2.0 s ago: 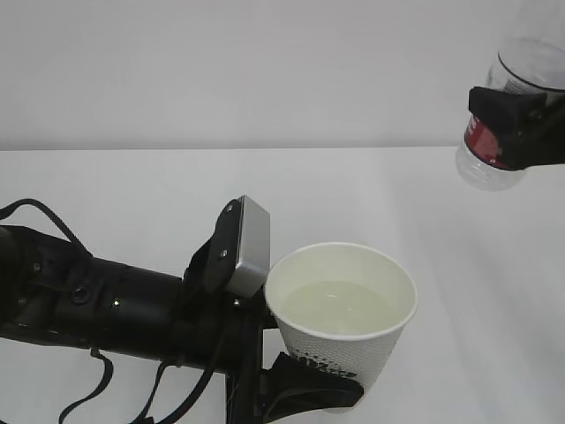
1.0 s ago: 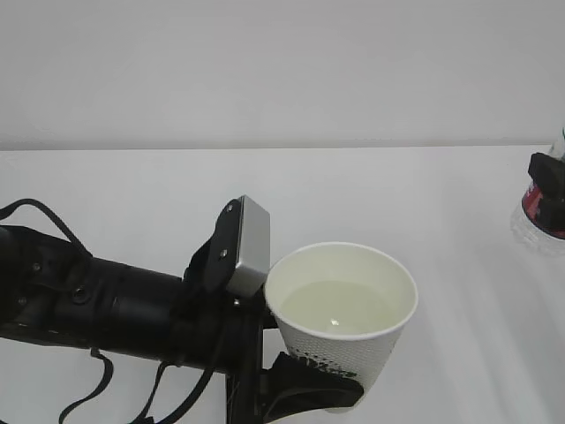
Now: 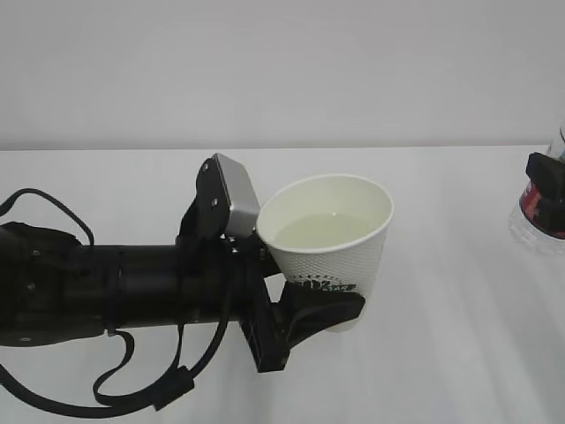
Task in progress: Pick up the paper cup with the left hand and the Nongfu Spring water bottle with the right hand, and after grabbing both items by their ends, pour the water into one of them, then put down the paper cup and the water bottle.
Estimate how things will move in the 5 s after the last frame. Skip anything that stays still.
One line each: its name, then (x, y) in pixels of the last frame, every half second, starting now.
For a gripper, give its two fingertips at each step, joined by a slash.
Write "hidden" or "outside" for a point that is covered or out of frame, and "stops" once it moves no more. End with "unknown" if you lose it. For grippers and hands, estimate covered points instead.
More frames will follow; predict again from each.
white paper cup: (327, 247) (301, 210) (244, 174) (193, 149) (145, 134) (101, 124) (76, 116) (65, 117) (60, 127) (64, 143) (63, 155)
robot's left gripper: (334, 260)/(358, 300) (307, 226)/(333, 258) (253, 189)/(280, 212) (199, 165)/(227, 180) (155, 154)/(184, 165) (109, 144)/(141, 151) (73, 136)/(109, 139) (67, 140)/(103, 143) (60, 148)/(97, 149) (65, 166)/(101, 166) (63, 180)/(99, 179)

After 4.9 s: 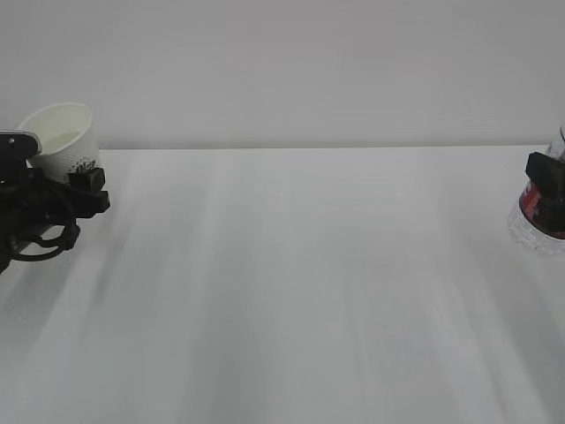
white paper cup: (63, 152) (64, 170) (69, 180) (69, 182) (71, 187) (73, 190) stops
robot's left gripper: (63, 175)/(99, 175) (65, 190)/(100, 188) (69, 206)/(103, 203) (68, 203)/(102, 200) (64, 202)/(108, 199) (65, 214)/(111, 210) (63, 217)/(110, 211) (59, 221)/(107, 215) (49, 212)/(97, 206) (32, 206)/(81, 202) outside/(50, 199)

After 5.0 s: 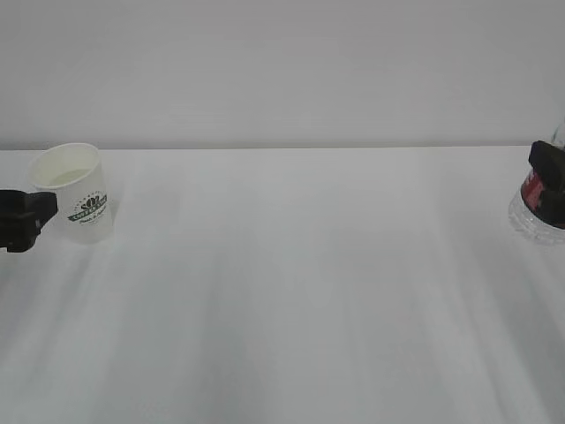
clear water bottle with red label: (562, 162) (562, 163) (562, 166) (549, 155) (536, 144) (522, 133) (503, 138) (483, 150) (475, 157) stops
robot's left gripper: outside/(49, 199) outside/(44, 167) outside/(37, 146) outside/(20, 142) outside/(17, 141) stops
robot's right gripper: (539, 156)/outside (539, 156)/outside (538, 160)/outside (525, 183)/outside (510, 165)/(552, 162) (483, 155)/(522, 149) (467, 160)/(503, 154) (450, 171)/(483, 164) (444, 179)/(480, 172) (439, 177)/(482, 170) (443, 158)/(487, 150)

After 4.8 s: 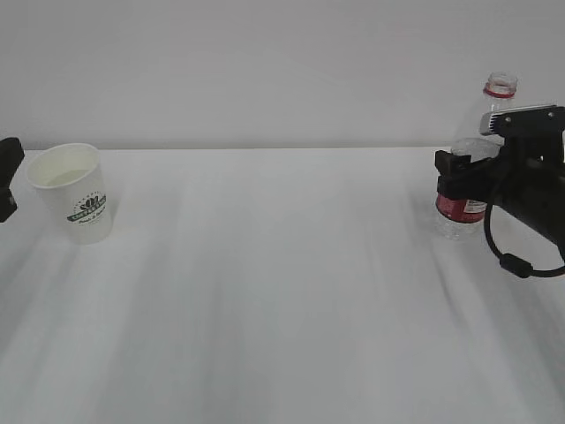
robot's left gripper: outside/(14, 142) outside/(14, 143) outside/(15, 143) outside/(13, 139) outside/(4, 129) outside outside outside outside outside outside
robot's right gripper: (442, 166)/(485, 159) (448, 138)/(493, 130) (458, 117)/(506, 107) (465, 123)/(515, 114) (483, 126)/(535, 116) (511, 136)/outside (545, 125)/outside outside outside outside outside

